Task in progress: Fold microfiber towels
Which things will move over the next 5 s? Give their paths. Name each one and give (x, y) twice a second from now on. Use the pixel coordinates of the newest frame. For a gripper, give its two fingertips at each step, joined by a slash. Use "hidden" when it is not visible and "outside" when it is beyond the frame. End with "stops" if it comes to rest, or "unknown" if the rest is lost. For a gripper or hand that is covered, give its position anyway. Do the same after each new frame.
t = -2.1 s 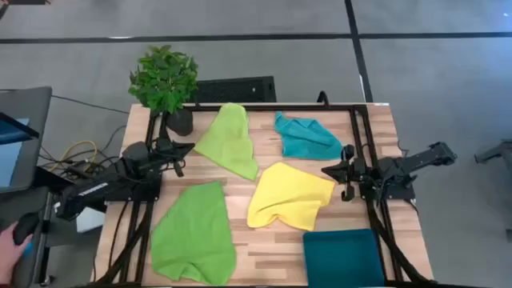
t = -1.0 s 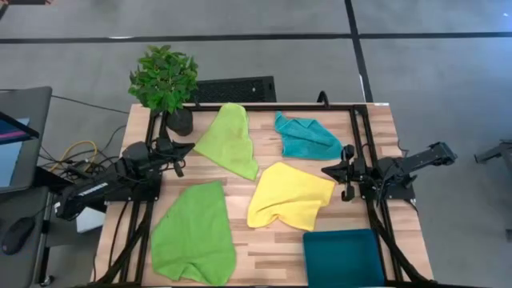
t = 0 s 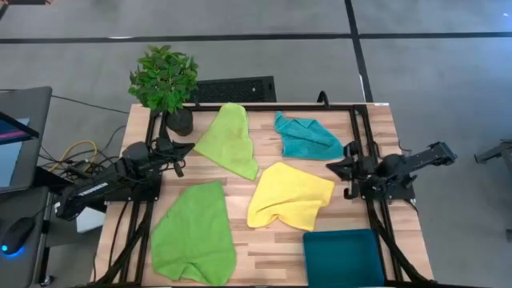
robot's left gripper: (196, 145)/(196, 145) (196, 145)/(196, 145) (196, 145)/(196, 145) (195, 145)/(195, 145) (219, 140)/(219, 140) (239, 141)/(240, 141) (250, 141)/(250, 143) (249, 148)/(250, 153) (250, 155)/(251, 160) stops
robot's right gripper: (327, 165)/(327, 163) (341, 153)/(341, 151) (337, 154)/(337, 154) (334, 153)/(334, 153) (336, 159)/(336, 159) (334, 168)/(334, 167) (330, 176)/(333, 171) (330, 181)/(339, 176) (329, 181)/(337, 175) (330, 182)/(338, 175) (330, 187)/(337, 180)

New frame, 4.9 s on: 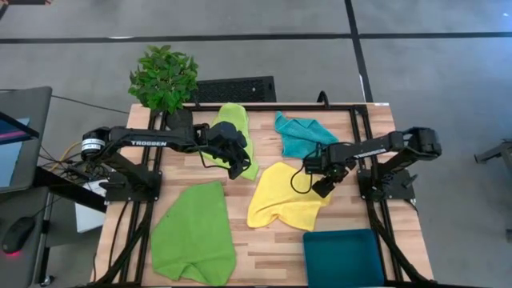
robot's left gripper: (249, 158)/(251, 164) (249, 158)/(251, 164) (248, 159)/(250, 165) (250, 164)/(251, 169) (263, 156)/(263, 162) (274, 157)/(272, 162) (276, 157)/(275, 162) (274, 156)/(273, 160) (273, 156)/(273, 162) (273, 159)/(272, 164) (265, 161)/(265, 164)
robot's right gripper: (330, 187)/(337, 179) (328, 187)/(334, 180) (330, 182)/(330, 181) (323, 175)/(323, 175) stops

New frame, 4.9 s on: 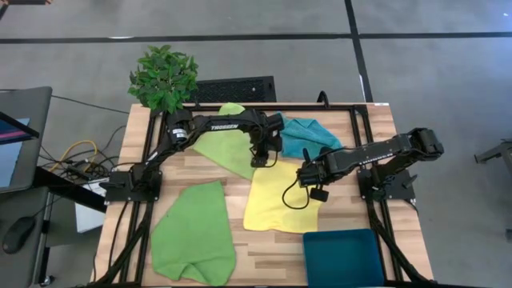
yellow microfiber towel: (284, 198) (284, 198) (284, 198) (284, 198) (284, 198) (284, 196) (284, 188) (285, 184) (285, 188) (285, 193) (286, 196)
robot's left gripper: (266, 160)/(265, 164) (265, 163)/(265, 163) (266, 160)/(266, 161) (271, 159)/(270, 163) (267, 162)/(266, 165) (263, 161)/(263, 161) (260, 152)/(260, 152) (257, 156)/(257, 156) (254, 174)/(254, 174) (256, 194)/(256, 194) (253, 202)/(253, 202)
robot's right gripper: (320, 175)/(320, 174) (320, 175)/(320, 174) (320, 175)/(320, 174) (320, 175)/(320, 174) (321, 175)/(321, 174) (321, 172)/(321, 172) (321, 159)/(321, 158) (321, 158)/(322, 157) (321, 181)/(321, 181) (322, 195)/(322, 194) (320, 202)/(320, 201)

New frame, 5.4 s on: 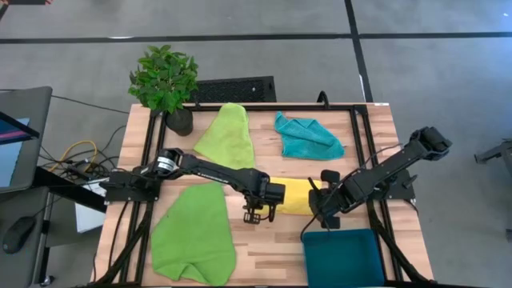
robot's left gripper: (257, 202)/(257, 203) (257, 206)/(257, 206) (259, 202)/(259, 203) (259, 200)/(259, 207) (253, 194)/(253, 202) (260, 179)/(260, 185) (265, 175)/(265, 180) (262, 177)/(261, 183) (258, 179)/(257, 185) (257, 180)/(258, 185) (254, 187)/(254, 187)
robot's right gripper: (320, 202)/(320, 199) (320, 205)/(320, 196) (320, 208)/(320, 193) (321, 207)/(321, 193) (321, 207)/(321, 193) (318, 201)/(319, 187) stops

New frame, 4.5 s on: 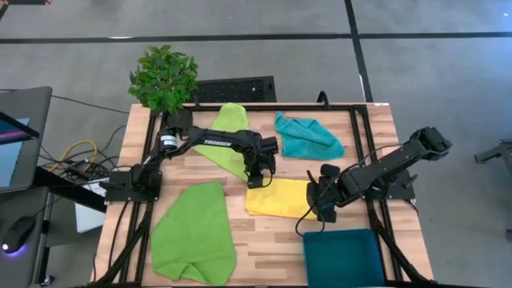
yellow microfiber towel: (285, 198) (283, 198) (289, 197) (295, 196) (301, 195) (297, 196) (294, 195) (298, 195) (301, 193) stops
robot's left gripper: (257, 180)/(258, 185) (254, 187)/(254, 187) (256, 193)/(256, 193) (283, 190)/(284, 190) (295, 185)/(295, 185) (281, 193)/(281, 193) (277, 188)/(277, 188) (290, 184)/(290, 184) (295, 177)/(295, 177) (298, 177)/(298, 177) (302, 178)/(302, 179)
robot's right gripper: (318, 201)/(319, 187) (318, 201)/(319, 187) (318, 201)/(318, 187) (322, 203)/(322, 189) (322, 202)/(322, 188) (314, 205)/(314, 191) (313, 197)/(315, 184) (314, 192)/(316, 180) (314, 192)/(317, 180) (315, 191)/(317, 178) (318, 190)/(320, 176)

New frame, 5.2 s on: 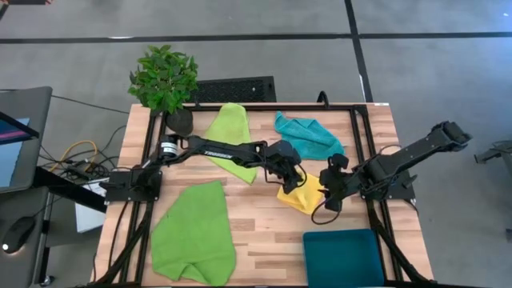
robot's left gripper: (303, 180)/(303, 180) (302, 172)/(304, 178) (306, 177)/(307, 184) (309, 179)/(309, 188) (301, 177)/(301, 186) (281, 175)/(282, 184) (280, 176)/(281, 185) (280, 178)/(281, 186) stops
robot's right gripper: (319, 190)/(321, 176) (318, 190)/(320, 176) (318, 190)/(320, 176) (318, 190)/(321, 176) (318, 190)/(320, 176) (310, 182)/(313, 169) (314, 191)/(312, 178) (313, 180)/(314, 168) (311, 178)/(312, 167) (311, 177)/(311, 172) (315, 181)/(315, 180)

